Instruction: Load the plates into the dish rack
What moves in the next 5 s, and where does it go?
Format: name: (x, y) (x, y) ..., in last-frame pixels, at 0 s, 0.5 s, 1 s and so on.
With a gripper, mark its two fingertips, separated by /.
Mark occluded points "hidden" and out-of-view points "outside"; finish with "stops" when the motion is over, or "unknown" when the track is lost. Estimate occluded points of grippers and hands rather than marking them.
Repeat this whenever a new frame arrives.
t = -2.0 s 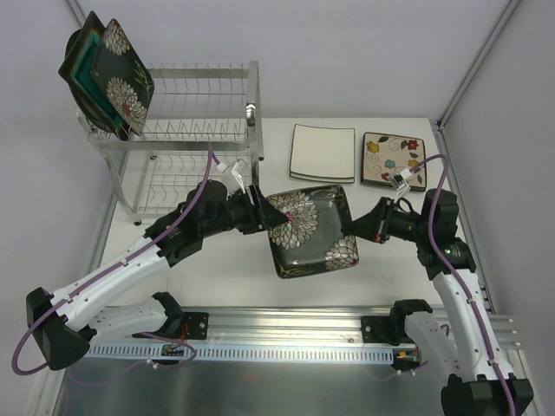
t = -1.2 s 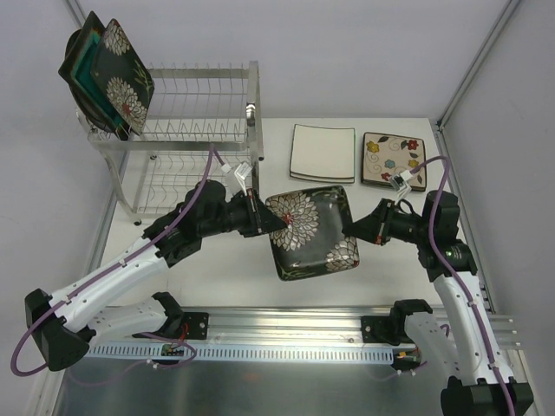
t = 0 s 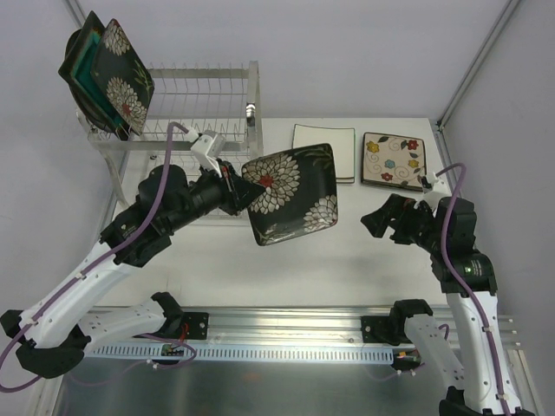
dark square plate with white flowers: (291, 194) (280, 148) (256, 89) (197, 58) (138, 48) (130, 61) (142, 73) (142, 74) (133, 71) (137, 76) (137, 78)
robot's left gripper: (263, 185)/(265, 186) (249, 143)/(251, 144) (223, 88)/(225, 89) (156, 44)/(159, 44) (98, 44)/(101, 43) (105, 64)/(108, 63) (119, 73)/(121, 73) (117, 78)/(119, 78) (107, 76)/(110, 76) (114, 81)/(116, 80) (116, 83)/(118, 82)
robot's right gripper: (363, 218)/(389, 222) (369, 218)/(397, 223) (359, 220)/(385, 224) (351, 231)/(377, 231) stops

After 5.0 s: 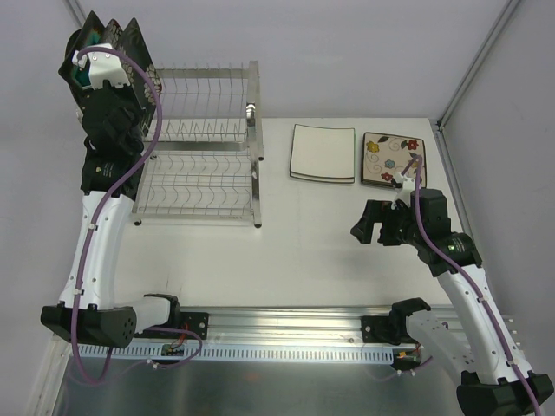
robot's left gripper: (116, 83)/(118, 82) (118, 84)/(121, 83) (106, 80)/(119, 76) (92, 79)/(120, 69) (85, 81)/(124, 66) (87, 92)/(129, 75) (123, 127)/(159, 119) (182, 210)/(209, 209) (192, 229)/(218, 231) (184, 229)/(211, 230) (186, 230)/(213, 230)
robot's right gripper: (353, 230)/(381, 230) (353, 230)/(381, 230) (354, 230)/(382, 230) (354, 230)/(382, 230) (354, 230)/(381, 230) (353, 226)/(382, 227) (353, 205)/(382, 212) (375, 179)/(394, 201) (399, 178)/(410, 202) (396, 178)/(401, 199) (394, 178)/(398, 197)

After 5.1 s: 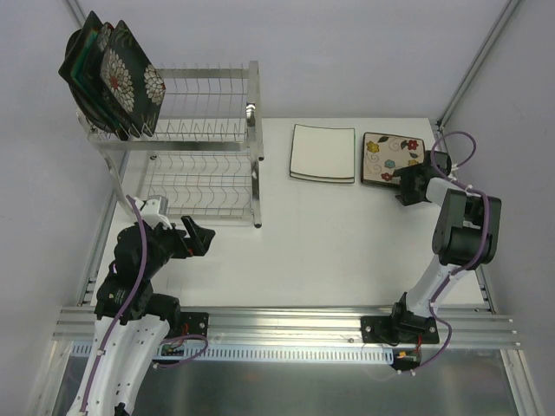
cream square plate with colorful flowers: (394, 160) (394, 161) (394, 170) (394, 181) (394, 189) (394, 194) (395, 194) (395, 194) (395, 194) (396, 193) (398, 187)
cream square plate with colorful flowers: (394, 163) (394, 164) (393, 173) (392, 180) stops
robot's right gripper: (394, 177)/(398, 195) (396, 182)/(398, 190) (398, 196)/(398, 200) (397, 208)/(397, 210) (399, 213)/(399, 215) (398, 222)/(399, 224) (398, 211)/(403, 230) (412, 211)/(414, 233) (415, 205)/(416, 224) (412, 205)/(413, 215) (417, 200)/(417, 203)

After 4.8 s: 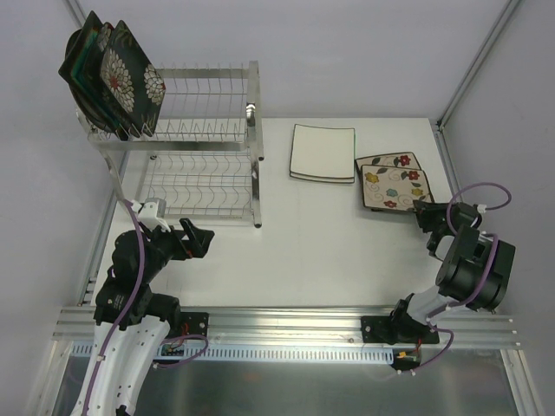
cream square plate with colorful flowers: (397, 189) (400, 184) (403, 175) (399, 159) (371, 155) (343, 169) (326, 193) (313, 209) (305, 220) (302, 225) (301, 227)
robot's left gripper: (185, 230)/(212, 231) (185, 230)/(212, 231) (187, 219)/(214, 218) (196, 198)/(218, 197) (230, 182)/(251, 182) (270, 185)/(296, 185) (263, 193)/(289, 187) (258, 204)/(280, 198) (260, 210)/(280, 206) (270, 208)/(287, 207) (278, 211)/(288, 211)
robot's right gripper: (416, 202)/(416, 205) (418, 198)/(418, 200) (425, 184)/(425, 186) (423, 167)/(423, 169) (401, 159)/(401, 162) (373, 172)/(373, 174) (355, 189)/(356, 191) (343, 202)/(344, 203) (333, 204)/(334, 205) (330, 206)/(330, 206) (329, 206)/(329, 206)

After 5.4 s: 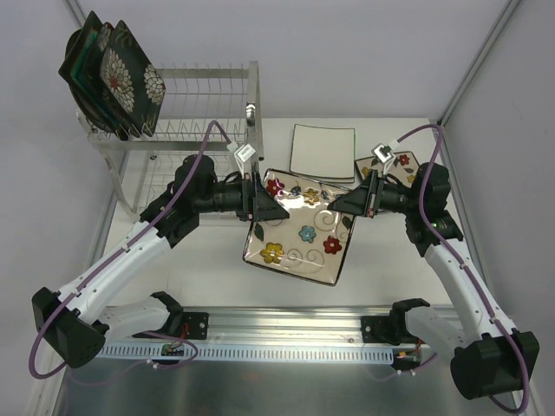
cream square plate with colorful flowers: (300, 226) (300, 226) (300, 228) (298, 227) (297, 225) (298, 205) (298, 150) (293, 95) (250, 52) (184, 38) (144, 54)
robot's left gripper: (283, 213)/(289, 213) (286, 214)/(288, 215) (285, 217)/(287, 217) (283, 217)/(285, 217) (282, 215)/(284, 216) (281, 194)/(283, 196) (286, 142)/(289, 144) (272, 86)/(275, 88) (231, 48)/(236, 49) (165, 30)/(172, 31) (112, 45)/(119, 45)
robot's right gripper: (328, 205)/(329, 205) (328, 204)/(328, 204) (327, 208)/(329, 207) (327, 211)/(335, 209) (338, 200)/(356, 201) (380, 185)/(410, 190) (399, 192)/(430, 205) (396, 195)/(427, 209) (392, 195)/(422, 208) (387, 194)/(417, 207) (383, 193)/(414, 205)

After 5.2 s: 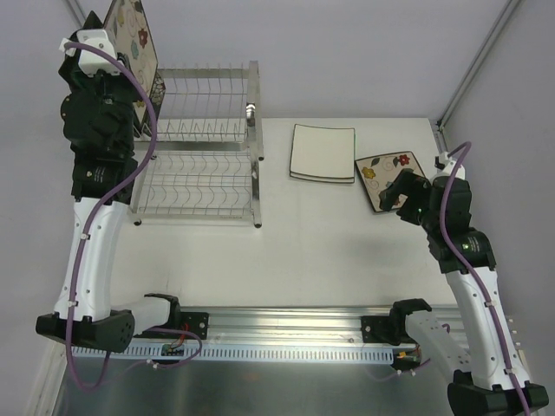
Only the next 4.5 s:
cream square plate with colorful flowers: (132, 59) (131, 62) (139, 64) (144, 71) (144, 75) (142, 76) (140, 76) (138, 75) stops
robot's left gripper: (116, 52)/(122, 52) (117, 61)/(123, 60) (124, 62)/(130, 62) (133, 74)/(138, 74) (131, 82)/(136, 82) (130, 84)/(135, 83) (131, 83)/(136, 82) (126, 81)/(134, 79) (117, 82)/(142, 77) (104, 83)/(146, 76)

